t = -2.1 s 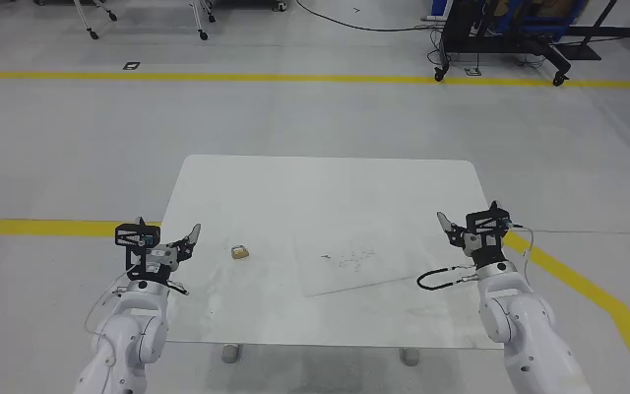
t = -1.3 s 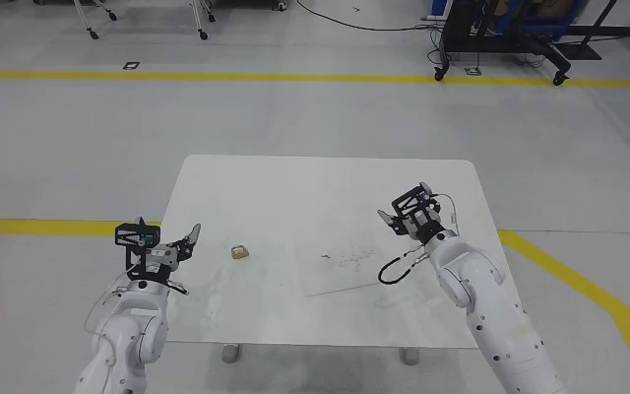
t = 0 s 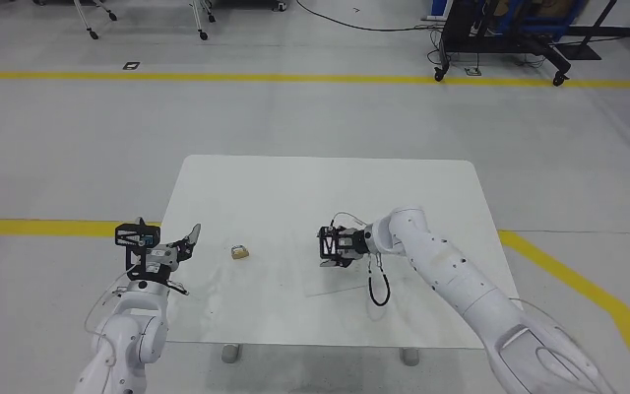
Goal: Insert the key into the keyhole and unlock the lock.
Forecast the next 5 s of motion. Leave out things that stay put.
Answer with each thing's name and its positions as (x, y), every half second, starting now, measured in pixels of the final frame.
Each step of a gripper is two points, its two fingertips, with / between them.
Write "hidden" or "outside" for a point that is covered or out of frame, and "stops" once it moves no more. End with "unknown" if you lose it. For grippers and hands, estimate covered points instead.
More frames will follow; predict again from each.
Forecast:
small silver key: hidden hidden hidden hidden hidden hidden hidden (326, 213) (323, 212) (314, 212) (302, 213)
robot's left gripper: (140, 220)/(203, 226) (140, 220)/(203, 226) (140, 220)/(203, 226) (235, 207)/(278, 246) (269, 211)/(300, 253) (277, 216)/(306, 257) (253, 188)/(294, 222) (208, 196)/(253, 215) (226, 202)/(257, 220) (259, 204)/(218, 194) (284, 217)/(280, 222)
robot's right gripper: (322, 269)/(321, 234) (316, 249)/(316, 249) (314, 234)/(314, 234) (314, 234)/(314, 234) (314, 234)/(314, 234) (314, 232)/(314, 231) (316, 226)/(316, 225) (320, 210)/(320, 210) (328, 203)/(328, 202) (305, 203)/(306, 203) (297, 200)/(297, 199)

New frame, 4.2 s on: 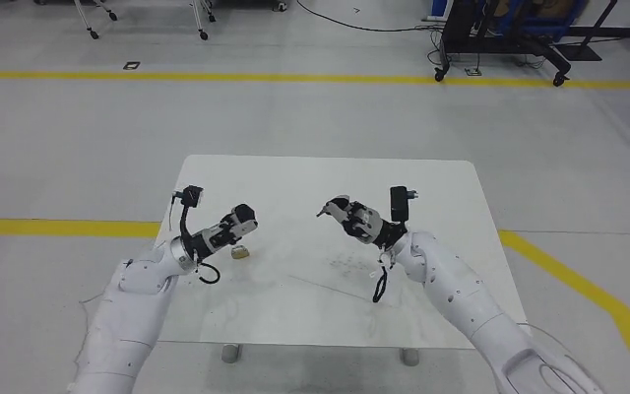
small silver key: (322, 212) (309, 213) (297, 214) (285, 215) (283, 213) (281, 210) (280, 215) (289, 240) (296, 254) (305, 242) (318, 221)
robot's left gripper: (251, 211)/(253, 225) (273, 213)/(257, 212) (285, 218)/(283, 221) (283, 217)/(281, 220) (283, 220)/(283, 221) (278, 215)/(278, 215) (275, 213)/(275, 213) (286, 252)/(286, 252) (295, 256)/(295, 256) (295, 255)/(295, 255) (274, 227)/(278, 237)
robot's right gripper: (326, 203)/(326, 203) (300, 199)/(300, 199) (291, 204)/(291, 204) (287, 204)/(287, 204) (287, 204)/(287, 204) (293, 201)/(293, 195) (300, 210)/(301, 196) (309, 247)/(307, 238) (300, 253)/(299, 252) (299, 255)/(299, 255) (309, 233)/(309, 233)

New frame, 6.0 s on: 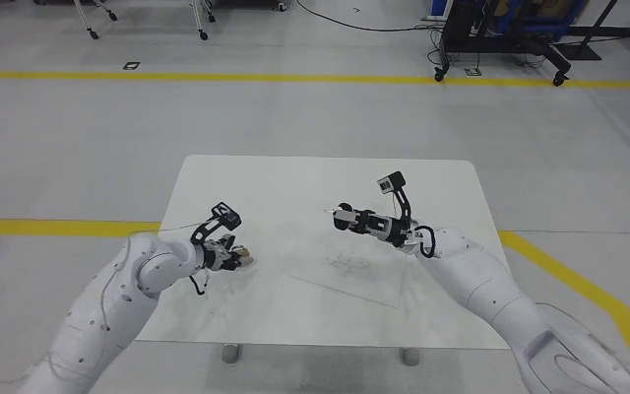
small silver key: (331, 211) (330, 213) (331, 214) (331, 214) (331, 214) (331, 214) (331, 214) (331, 214) (331, 214) (331, 214) (317, 212)
brass padlock: (240, 252) (242, 251) (245, 245) (246, 245) (247, 248) (246, 248) (244, 249) (244, 251) (243, 249) (258, 235) (276, 233)
robot's left gripper: (230, 242)/(253, 262) (238, 250)/(244, 255) (246, 237)/(247, 238) (245, 244)/(246, 244) (239, 240)/(258, 252) (248, 243)/(249, 243) (245, 245)/(246, 245) (244, 245)/(246, 246) (243, 247)/(244, 248) (256, 221)/(257, 221) (276, 229)/(277, 229)

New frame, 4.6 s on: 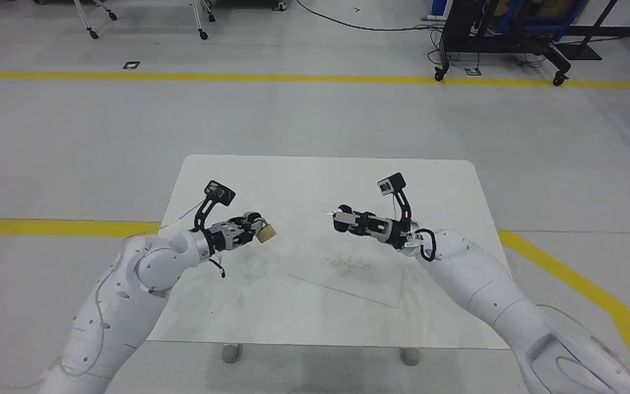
small silver key: (331, 214) (313, 212) (306, 196) (305, 199) (303, 201) (302, 213) (301, 226) (300, 237) stops
brass padlock: (264, 231) (280, 233) (281, 214) (281, 212) (282, 210) (285, 215) (288, 221) (290, 226) (291, 228) stops
robot's left gripper: (264, 222)/(264, 222) (281, 224)/(281, 224) (283, 205)/(283, 205) (284, 194)/(284, 193) (285, 199)/(285, 199) (285, 212)/(285, 212) (292, 218)/(292, 218) (294, 223)/(295, 222) (296, 225)/(296, 225) stops
robot's right gripper: (333, 215)/(333, 215) (316, 213)/(316, 214) (309, 198)/(309, 198) (302, 199)/(302, 199) (304, 202)/(304, 202) (305, 213)/(305, 213) (301, 239)/(301, 239) stops

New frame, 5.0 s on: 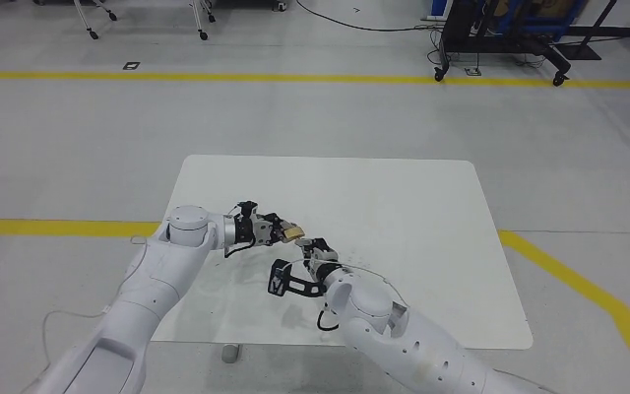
brass padlock: (292, 231) (293, 231) (294, 231) (294, 231) (294, 231) (294, 231) (293, 231) (292, 230) (290, 219) stops
robot's left gripper: (297, 228)/(298, 228) (298, 229)/(298, 229) (298, 229)/(298, 229) (299, 231)/(299, 231) (298, 230)/(298, 230) (298, 230)/(298, 229) (298, 230)/(298, 230) (296, 227)/(296, 226) (296, 210)/(296, 210) stops
robot's right gripper: (303, 239)/(303, 238) (304, 236)/(304, 236) (303, 238)/(303, 237) (304, 235)/(304, 235) (303, 236)/(304, 231) (301, 244)/(305, 232) (302, 238)/(302, 238) (295, 246)/(304, 224) (298, 265)/(312, 237) (300, 246)/(300, 245) (295, 230)/(295, 229)

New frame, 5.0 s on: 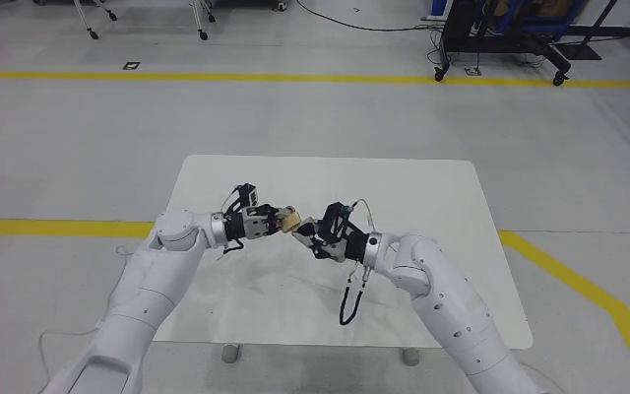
robot's left gripper: (297, 215)/(297, 214) (291, 199)/(291, 199) (293, 202)/(293, 202) (294, 204)/(294, 204) (294, 202)/(294, 202) (294, 203)/(294, 202) (292, 201)/(292, 201) (291, 201)/(291, 201) (293, 202)/(293, 202) stops
robot's right gripper: (295, 230)/(295, 229) (293, 239)/(307, 219) (290, 226)/(299, 215) (291, 222)/(291, 221) (294, 221)/(295, 220) (296, 219)/(297, 218) (292, 226)/(292, 225) (284, 242)/(303, 217) (299, 231)/(306, 219) (293, 227)/(297, 221) (296, 224)/(296, 224)

